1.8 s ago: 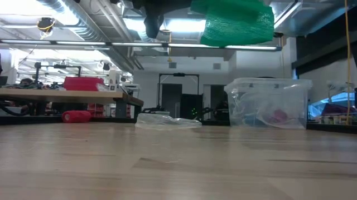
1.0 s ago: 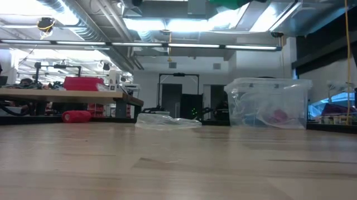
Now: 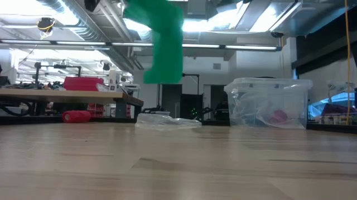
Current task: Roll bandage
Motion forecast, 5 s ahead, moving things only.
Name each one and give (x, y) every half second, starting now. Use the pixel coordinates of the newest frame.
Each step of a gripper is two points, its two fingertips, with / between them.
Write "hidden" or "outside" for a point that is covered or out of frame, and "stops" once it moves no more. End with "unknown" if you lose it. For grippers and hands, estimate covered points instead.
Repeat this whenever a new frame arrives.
green bandage: (161, 33) (192, 27) (203, 17) hidden hidden (177, 33) (167, 31) (159, 30) (158, 29) (160, 20) (166, 9)
robot's right gripper: outside/(244, 3) (229, 17)/(228, 23) (201, 46)/(207, 46) outside outside outside outside outside outside outside outside

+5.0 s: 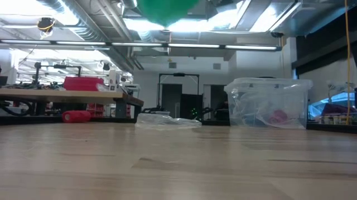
green bandage: (166, 9) (187, 15) (187, 44) (175, 62) (174, 64) (174, 64) (199, 64) (207, 63) (215, 65) (219, 68) (221, 71)
clear plastic wrapper: (166, 122) (166, 122) (166, 122) (152, 122) stops
robot's right gripper: outside (228, 1)/(232, 5) outside outside outside outside outside outside outside outside outside

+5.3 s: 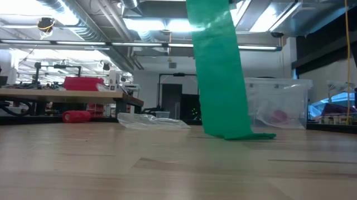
green bandage: (220, 70) (215, 74) (223, 73) (219, 70) (194, 67) (184, 67) (177, 67) (184, 66) (195, 65) (209, 64) (246, 45)

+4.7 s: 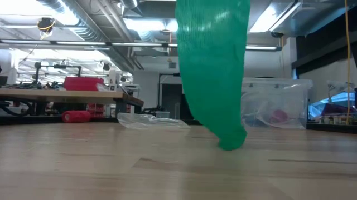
green bandage: (214, 64) (267, 32) (246, 69) (201, 90) (185, 84) (183, 82) (183, 82) (191, 81) (233, 74) hidden hidden
robot's right gripper: outside outside outside outside outside/(212, 5) outside/(196, 4) outside/(184, 9) outside outside outside outside

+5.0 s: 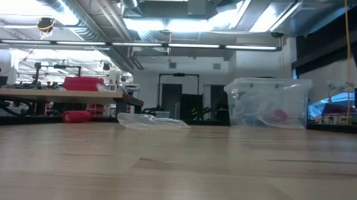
green bandage: hidden hidden hidden hidden (181, 8) (188, 23) (163, 62) (168, 76) (192, 66) (194, 67) (196, 64)
robot's right gripper: outside outside outside outside outside/(184, 9) (201, 30)/(207, 43) (198, 16)/(204, 28) outside outside outside outside

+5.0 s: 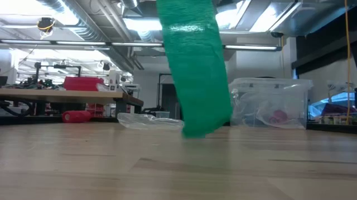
green bandage: (196, 64) (221, 51) (239, 53) (231, 52) (212, 53) (229, 61) (247, 59) (228, 16) hidden (202, 4) hidden
robot's right gripper: outside (220, 0)/(220, 0) (226, 14)/(226, 14) (229, 17)/(229, 17) (218, 1)/(218, 1) outside outside outside outside outside outside

